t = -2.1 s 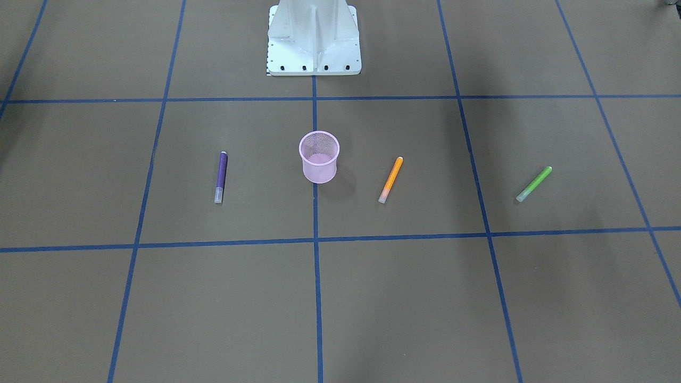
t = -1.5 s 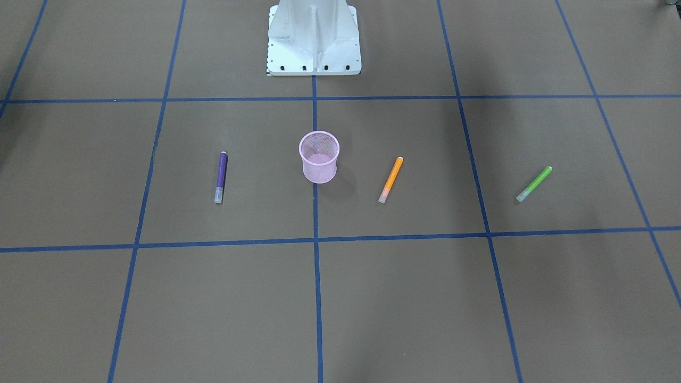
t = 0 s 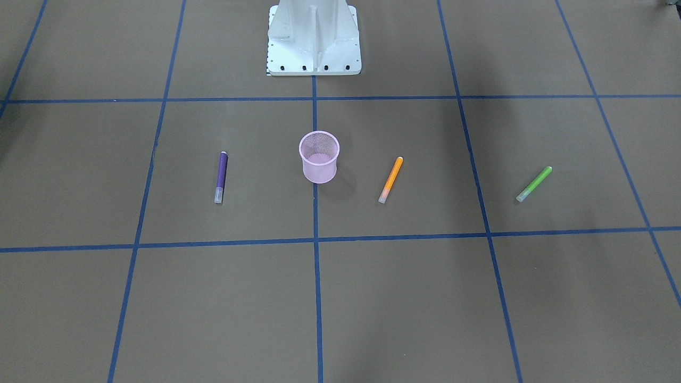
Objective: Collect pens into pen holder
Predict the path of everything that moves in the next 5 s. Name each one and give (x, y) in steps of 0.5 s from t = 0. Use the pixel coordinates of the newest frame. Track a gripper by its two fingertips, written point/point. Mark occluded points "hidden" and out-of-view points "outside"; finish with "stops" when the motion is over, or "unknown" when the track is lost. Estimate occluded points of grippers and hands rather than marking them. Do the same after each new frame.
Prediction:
yellow highlighter pen: hidden hidden hidden hidden (37, 182) (146, 174) (254, 166) (296, 154) (308, 151) (313, 153) (316, 156)
robot's left gripper: outside outside outside outside outside outside/(659, 127) (668, 158)/(626, 143) (643, 167)/(601, 150) (595, 174)/(554, 156) (525, 173)/(486, 155) (464, 167)/(428, 149)
robot's right gripper: outside outside outside outside (16, 212)/(9, 213) (136, 204)/(128, 205) (258, 177)/(250, 178) (306, 151)/(298, 153) (313, 160)/(305, 162) (320, 155)/(312, 157) (329, 139)/(304, 148)

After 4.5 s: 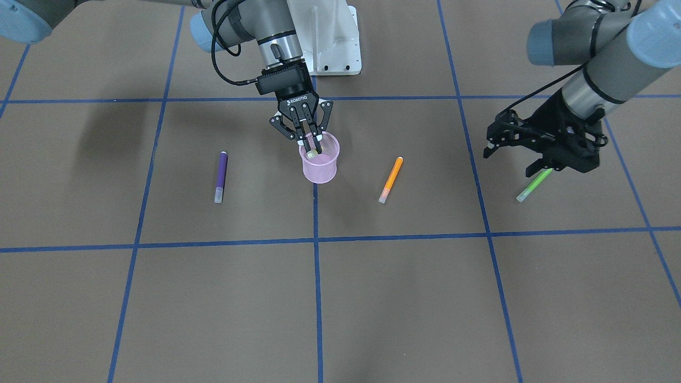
orange highlighter pen: (390, 180) (390, 180) (390, 180) (390, 180) (390, 180) (390, 180) (376, 166) (362, 152) (351, 147) (340, 145) (329, 143)
robot's left gripper: (525, 173)/(486, 155) (464, 167)/(428, 149) (420, 180)/(387, 164) (401, 188)/(375, 175) (397, 188)/(377, 179) (392, 186)/(383, 181) (380, 177)/(374, 174) (361, 155)/(353, 151) (324, 141)/(317, 137) (313, 145)/(306, 142) (314, 150)/(306, 146)
robot's right gripper: (320, 155)/(312, 157) (329, 140)/(304, 148) (275, 132)/(236, 145) (164, 153)/(127, 159) (120, 156)/(84, 160) (113, 157)/(78, 160) (107, 159)/(71, 161) (101, 167)/(65, 167) (102, 175)/(66, 175) (104, 180)/(68, 179) (165, 173)/(129, 174)

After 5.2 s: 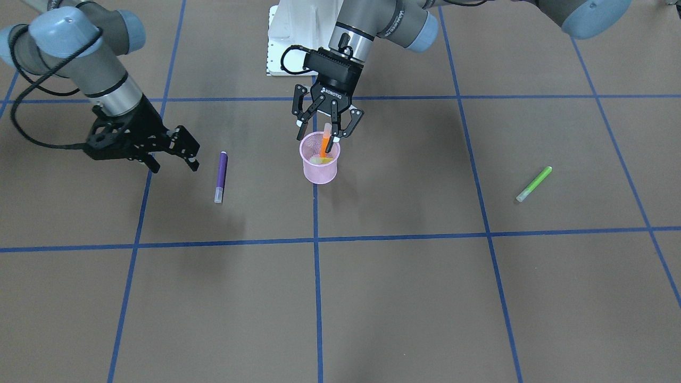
purple highlighter pen: (221, 178) (221, 178) (221, 178) (221, 178) (221, 178) (221, 178) (222, 177) (222, 176) (237, 168) (258, 156) (277, 150)
robot's left gripper: (325, 151)/(302, 141) (369, 160)/(331, 142) (387, 158)/(349, 139) (387, 156)/(349, 137) (394, 154)/(356, 136) (396, 153)/(358, 135) (396, 152)/(358, 134) (396, 152)/(358, 134) (408, 148)/(370, 130) (451, 148)/(414, 132) (487, 164)/(448, 151)
robot's right gripper: (194, 169)/(158, 171) (234, 174)/(199, 174) (233, 178)/(207, 178) (225, 182)/(213, 182) (230, 186)/(217, 185) (226, 185)/(218, 185) (225, 185)/(218, 185) (226, 184)/(220, 183) (227, 178)/(220, 178) (250, 166)/(242, 166) (285, 146)/(277, 146)

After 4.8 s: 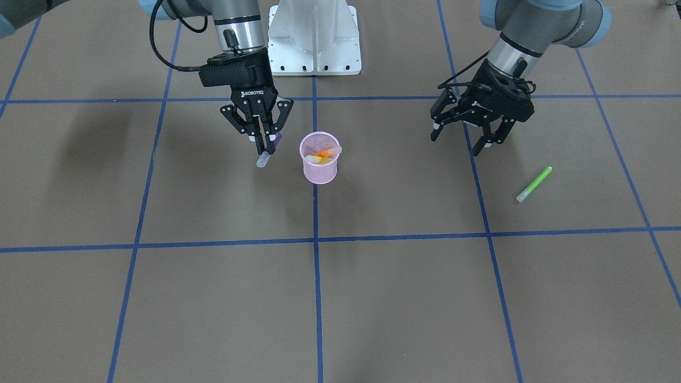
purple highlighter pen: (269, 150) (287, 150) (305, 150) (311, 153) (314, 157) stops
robot's left gripper: (472, 155)/(434, 140) (498, 173)/(459, 161) (512, 183)/(473, 171) (526, 189)/(487, 177) (551, 194)/(511, 178) (567, 196)/(532, 175) (550, 204)/(523, 182) (539, 199)/(525, 188) (538, 198)/(525, 188) stops
robot's right gripper: (272, 154)/(264, 154) (299, 143)/(291, 144) (311, 153)/(304, 153) (313, 150)/(304, 150) (323, 142)/(293, 145) (288, 146)/(254, 149) (231, 150)/(188, 152) (208, 151)/(164, 152) stops

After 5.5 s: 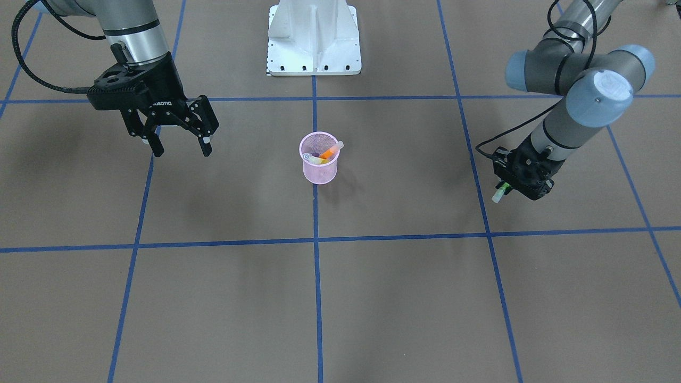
green highlighter pen: (509, 182) (442, 164) (376, 146) (335, 137) (324, 137) (313, 138) (311, 142) (313, 148) stops
robot's left gripper: (503, 191)/(497, 187) (424, 175)/(417, 171) (361, 154)/(354, 150) (329, 129)/(322, 125) (316, 129)/(310, 126) (308, 137)/(302, 134) (316, 140)/(294, 128) (372, 141)/(342, 125) (531, 153)/(499, 140) (678, 152)/(640, 143) outside/(678, 137)
robot's right gripper: (207, 155)/(162, 155) (196, 159)/(151, 158) (188, 166)/(144, 165) (186, 169)/(141, 167) (185, 170)/(140, 168) (185, 171)/(140, 169) (183, 172)/(137, 170) (128, 177)/(79, 176) outside outside outside

